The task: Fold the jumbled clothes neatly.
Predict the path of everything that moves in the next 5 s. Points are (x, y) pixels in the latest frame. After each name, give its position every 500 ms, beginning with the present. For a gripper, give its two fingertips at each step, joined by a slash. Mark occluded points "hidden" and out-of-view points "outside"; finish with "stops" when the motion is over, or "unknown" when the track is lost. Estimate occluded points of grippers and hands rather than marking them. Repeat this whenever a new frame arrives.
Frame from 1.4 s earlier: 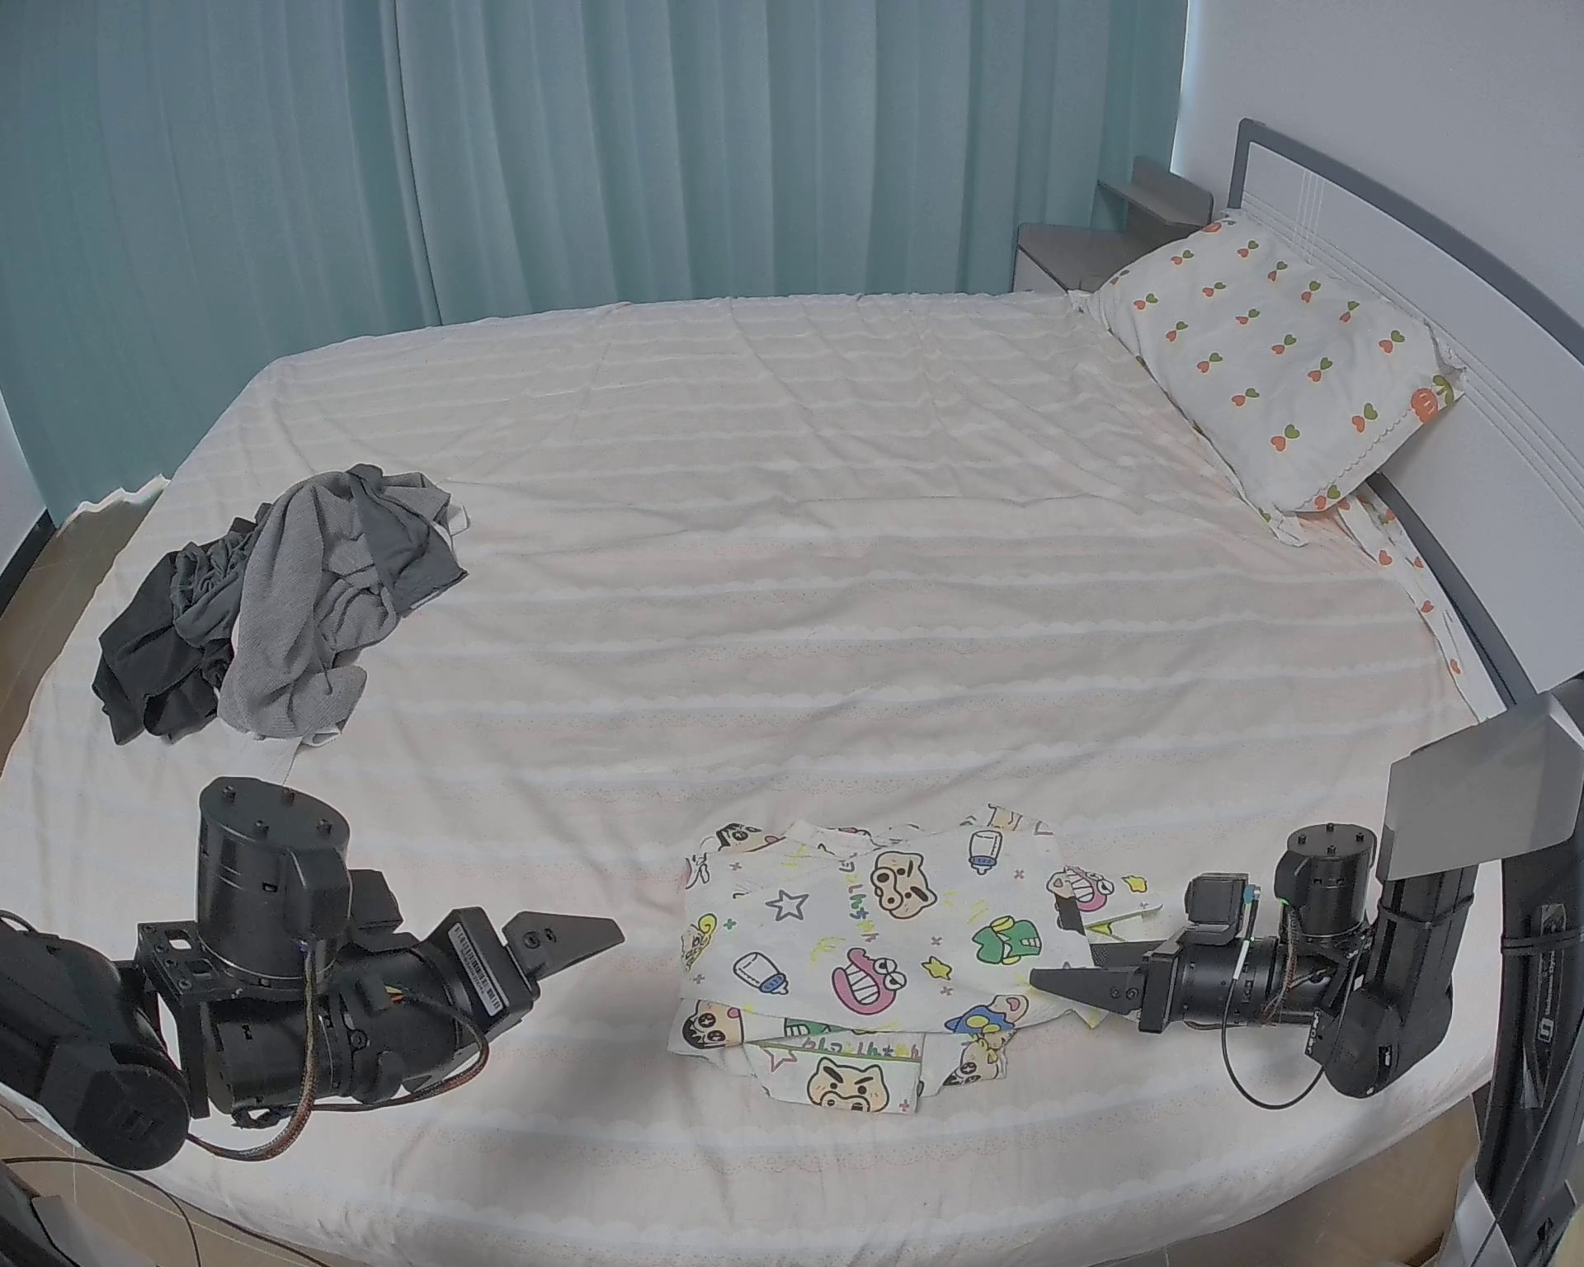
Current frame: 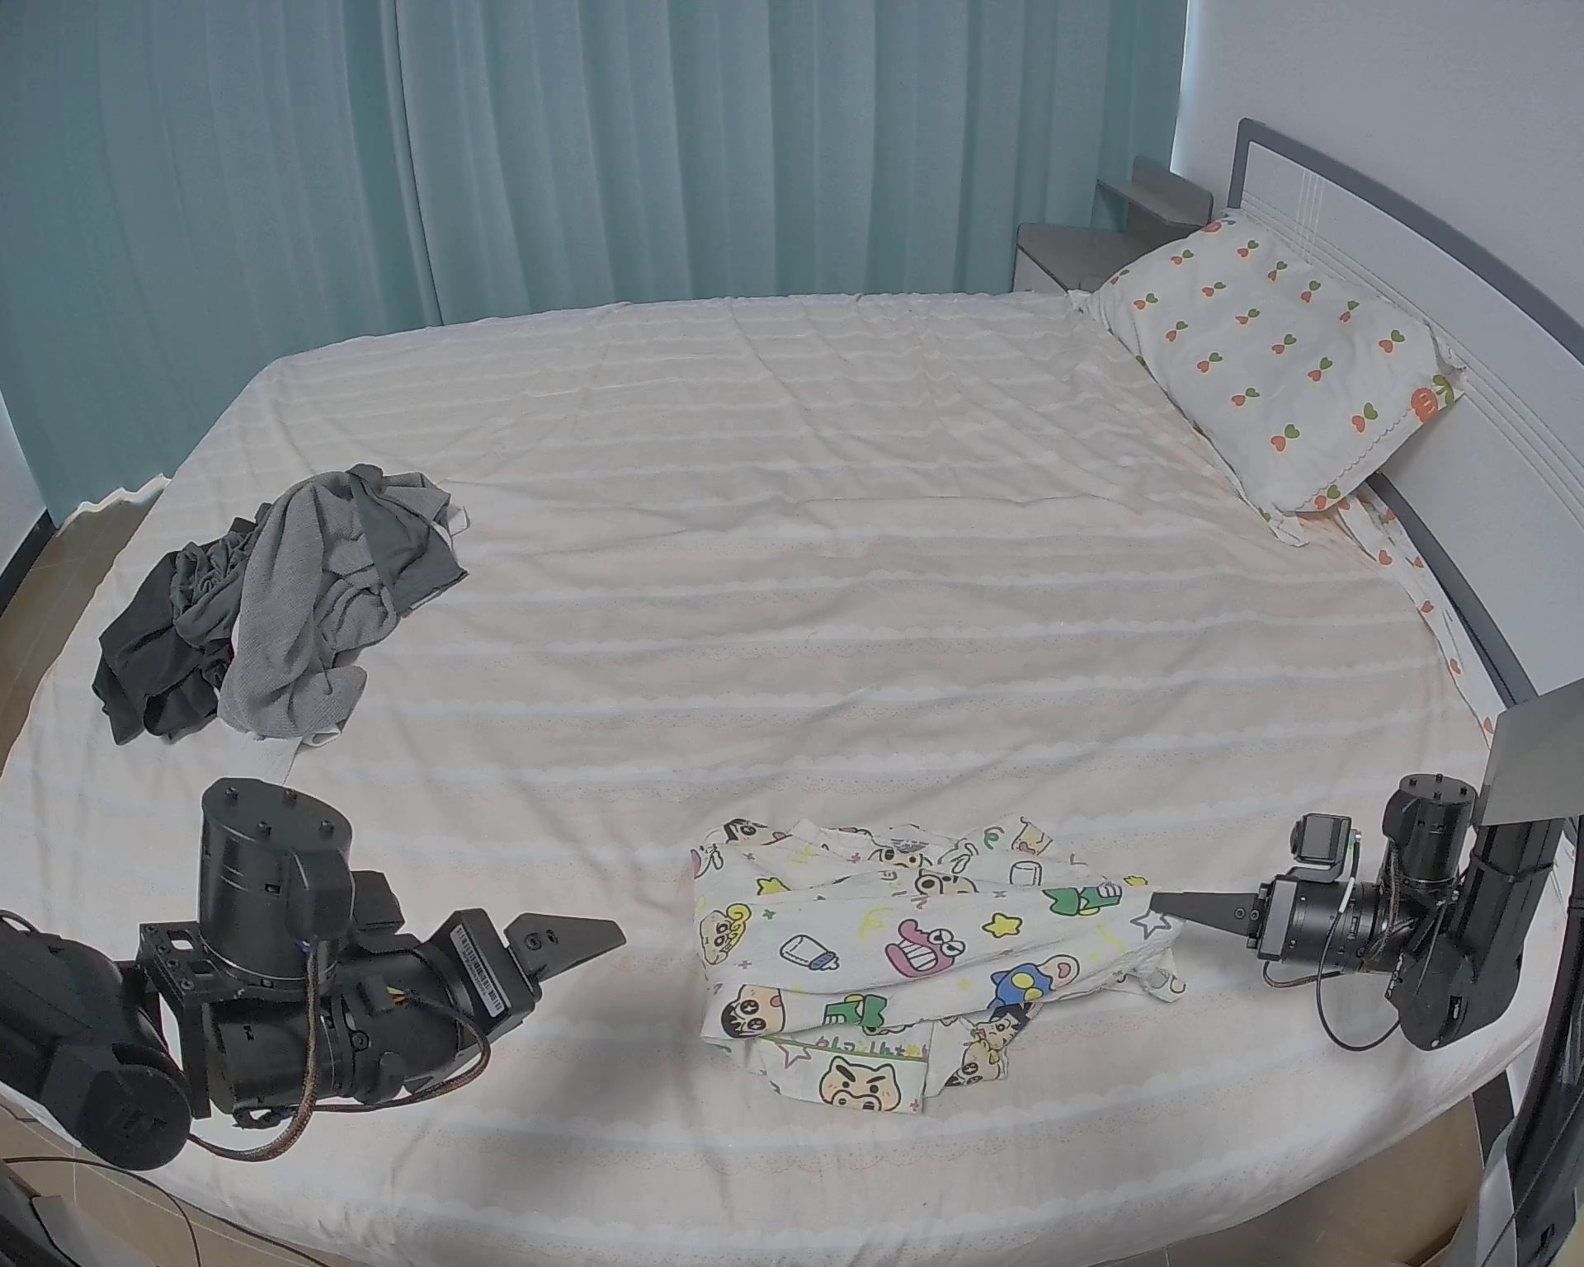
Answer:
robot's left gripper: (516, 1018)/(615, 940) (517, 1019)/(616, 942) (518, 1019)/(617, 942) (518, 1021)/(617, 944) (518, 1021)/(617, 944) (518, 1022)/(617, 945) (543, 1005)/(645, 929) (630, 980)/(741, 936) (654, 991)/(757, 951) (694, 974)/(793, 930) (727, 970)/(808, 934)
robot's right gripper: (1155, 901)/(1155, 901) (1134, 935)/(1139, 936) (1123, 865)/(1145, 858) (1062, 848)/(1086, 855) (1033, 860)/(1043, 862) (1094, 822)/(1095, 822) (1097, 816)/(1121, 827) (1137, 874)/(1166, 887) (1127, 904)/(1157, 919) (1079, 933)/(1111, 942) (1001, 955)/(1029, 952)

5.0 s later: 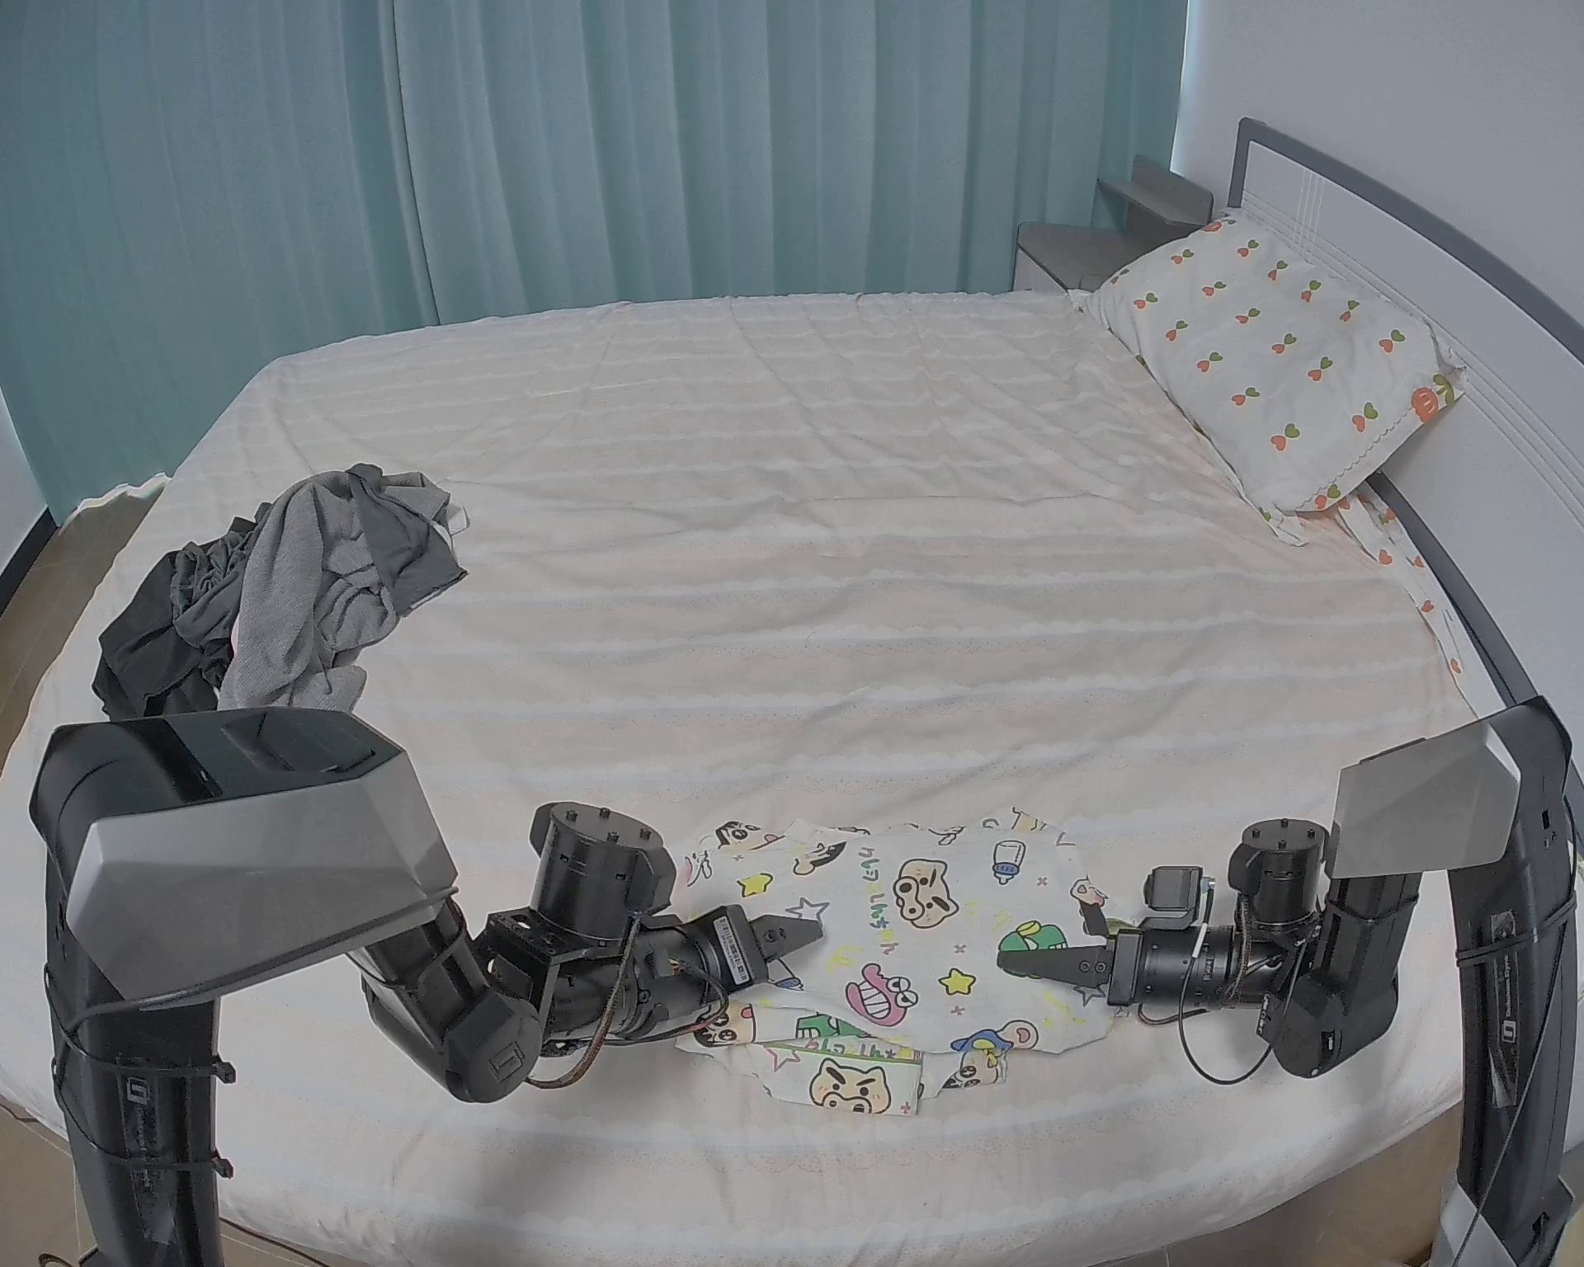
white cartoon-print shirt: (896, 955) (889, 955) (883, 955) (875, 957) (868, 961) (866, 967) (865, 978) stops
robot's left gripper: (727, 970)/(808, 934) (766, 953)/(773, 950) (759, 942)/(767, 938) (754, 942)/(761, 938) (746, 950)/(753, 946) (744, 962)/(750, 958) (723, 980)/(747, 969) (649, 1029)/(749, 983) (596, 1094)/(705, 1069) (539, 976)/(640, 929) (284, 837)/(389, 795)
robot's right gripper: (1001, 955)/(1029, 952) (1010, 951)/(1013, 951) (1004, 955)/(1007, 954) (997, 957)/(1000, 956) (987, 960)/(991, 959) (984, 965)/(987, 964) (984, 974)/(994, 971) (981, 975)/(1035, 962) (1024, 1073)/(1086, 1049) (1103, 994)/(1168, 971) (1329, 781)/(1374, 758)

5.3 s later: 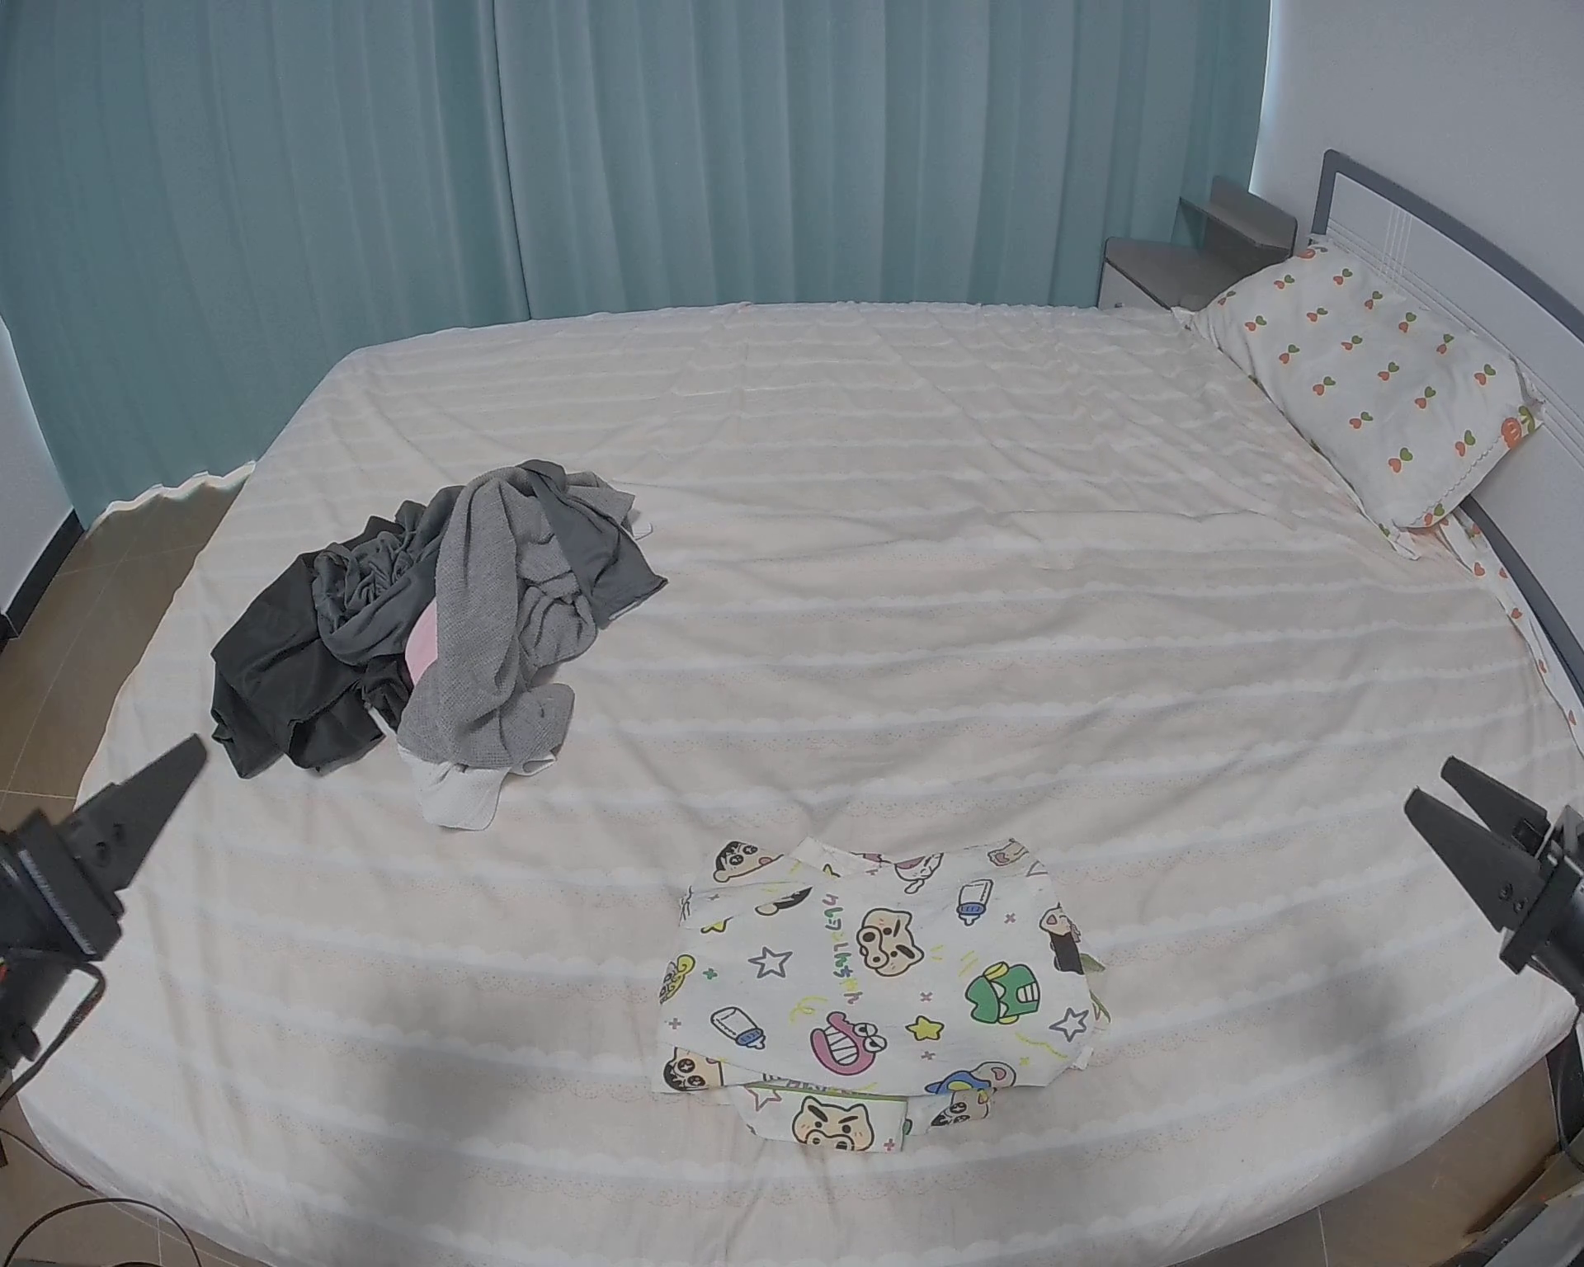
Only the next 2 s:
robot's left gripper: (91, 795)/(166, 750) outside outside/(46, 971) (102, 1057)/(217, 1123) (76, 1056)/(188, 1107)
robot's right gripper: (1426, 809)/(1457, 780) (1490, 1081)/(1544, 955) (1471, 1100)/(1558, 1002) (1475, 1082)/(1560, 1019) (1475, 1081)/(1561, 1018)

